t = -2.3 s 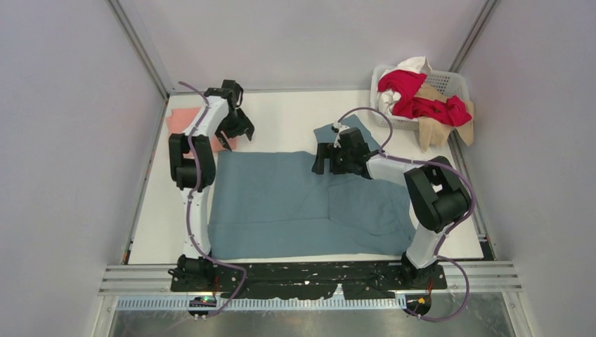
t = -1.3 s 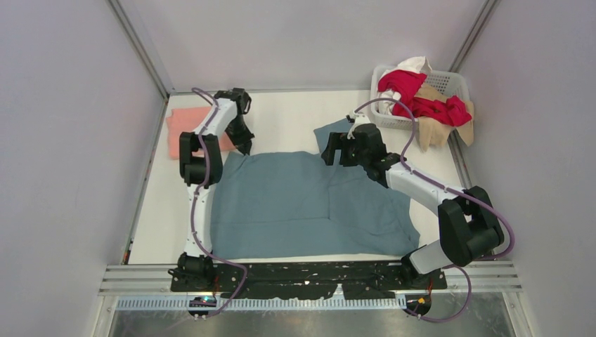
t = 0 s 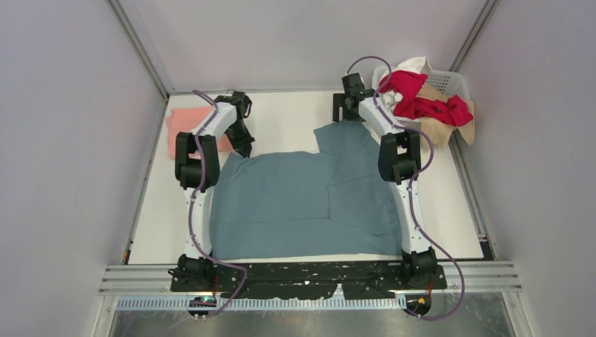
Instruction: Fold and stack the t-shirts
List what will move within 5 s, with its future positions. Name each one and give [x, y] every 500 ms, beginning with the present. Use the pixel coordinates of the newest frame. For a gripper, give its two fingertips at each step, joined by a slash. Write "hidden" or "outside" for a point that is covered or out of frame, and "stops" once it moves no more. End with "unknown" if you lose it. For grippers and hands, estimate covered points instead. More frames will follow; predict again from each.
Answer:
blue-grey t-shirt: [312, 198] [312, 198] [312, 198] [313, 202] [313, 209] [313, 214] [313, 217] stops
robot's left gripper: [247, 158]/[247, 158] [247, 158]/[248, 158] [245, 151]/[246, 151] [245, 158]/[245, 158] [239, 171]/[240, 171] [239, 183]/[240, 183] [238, 194]/[238, 194] [220, 220]/[244, 210] [237, 201]/[263, 194] [233, 208]/[258, 199] [204, 225]/[230, 212]
robot's right gripper: [339, 121]/[361, 120] [346, 121]/[354, 121] [354, 126]/[355, 125] [357, 129]/[358, 129] [363, 148]/[365, 148] [367, 162]/[368, 162] [368, 174]/[369, 173] [355, 221]/[373, 216] [342, 197]/[369, 194] [332, 210]/[355, 204] [326, 251]/[344, 234]

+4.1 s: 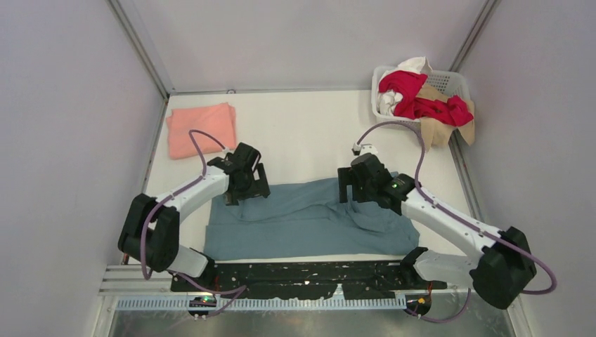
blue-grey t-shirt: [313, 220] [313, 220] [313, 220] [313, 220] [313, 220] [313, 220] [313, 220] [313, 220] [313, 220] [311, 213] [302, 186]
robot's left gripper: [239, 202]/[265, 195] [228, 211]/[253, 201] [200, 228]/[226, 214] [231, 206]/[255, 194] [237, 203]/[261, 193] [212, 225]/[238, 214] [211, 217]/[237, 204] [227, 211]/[252, 200] [232, 207]/[257, 196] [239, 209]/[263, 197] [250, 207]/[271, 192]
robot's right gripper: [341, 195]/[367, 191] [331, 217]/[353, 209] [332, 257]/[350, 241] [321, 235]/[342, 219] [331, 268]/[349, 250] [345, 249]/[368, 237] [348, 223]/[375, 220] [366, 243]/[395, 237] [358, 236]/[387, 238] [353, 220]/[378, 230] [321, 129]/[341, 134]

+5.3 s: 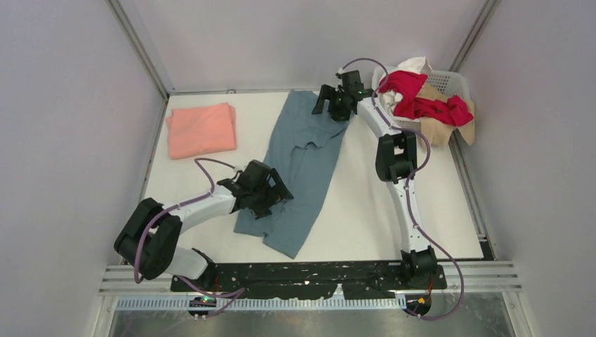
blue-grey t-shirt: [297, 172] [296, 173] [295, 173] [294, 173] [294, 173] [295, 174] [295, 175] [296, 175] [298, 160] [299, 154] [299, 154]
robot's left gripper: [271, 212]/[292, 197] [279, 232]/[302, 220] [229, 231]/[254, 219] [240, 240]/[258, 235] [249, 240]/[250, 240] [249, 240]/[250, 240] [249, 241]/[249, 241] [247, 234]/[248, 234] [255, 187]/[255, 187] [265, 161]/[265, 161] [253, 159]/[273, 148]
robot's right gripper: [311, 114]/[329, 119] [295, 108]/[313, 112] [323, 122]/[350, 120] [314, 217]/[338, 206] [309, 257]/[328, 241] [313, 266]/[320, 257] [316, 258]/[317, 256] [316, 252]/[317, 251] [325, 201]/[326, 201] [331, 173]/[332, 173] [324, 162]/[340, 160]

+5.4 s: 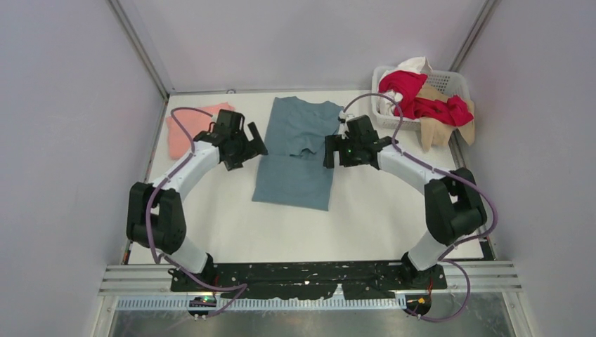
blue-grey t-shirt: [299, 154] [299, 154] [299, 154] [299, 160] [299, 181] [299, 191] [301, 186] [303, 182] stops
robot's left gripper: [243, 165]/[266, 153] [243, 207]/[259, 199] [258, 199]/[259, 199] [257, 202]/[257, 202] [246, 217]/[247, 217] [239, 207]/[240, 207] [254, 167]/[254, 167] [273, 141]/[273, 141] [282, 141]/[284, 140] [272, 150]/[294, 143] [275, 174]/[298, 167]
robot's right gripper: [324, 165]/[347, 162] [317, 210]/[337, 204] [319, 210]/[331, 206] [322, 210]/[323, 210] [321, 243]/[322, 242] [323, 236]/[324, 236] [335, 197]/[336, 197] [341, 177]/[342, 178] [343, 171]/[351, 175] [332, 148]/[351, 153] [320, 162]/[337, 170]

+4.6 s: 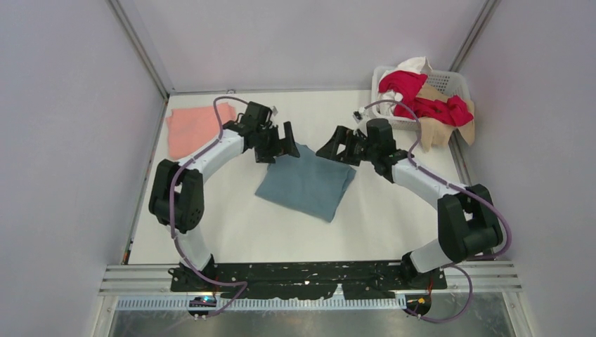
blue-grey t-shirt: [305, 182] [307, 181] [309, 179] [310, 179] [304, 174] [263, 148] [222, 121] [216, 110] [211, 111] [203, 123] [198, 129]
robot's left gripper: [276, 160]/[298, 154] [275, 179]/[296, 172] [267, 187]/[291, 180] [264, 174]/[286, 167] [286, 168]/[287, 168] [247, 127]/[248, 127] [200, 93]/[201, 93] [202, 90]/[203, 90] [197, 87]/[198, 87] [179, 111]/[180, 110] [162, 120]/[187, 111]
robot's right gripper: [318, 153]/[335, 157] [320, 156]/[336, 165] [325, 148]/[344, 154] [342, 155]/[364, 159] [363, 159]/[386, 166] [377, 157]/[402, 165] stops

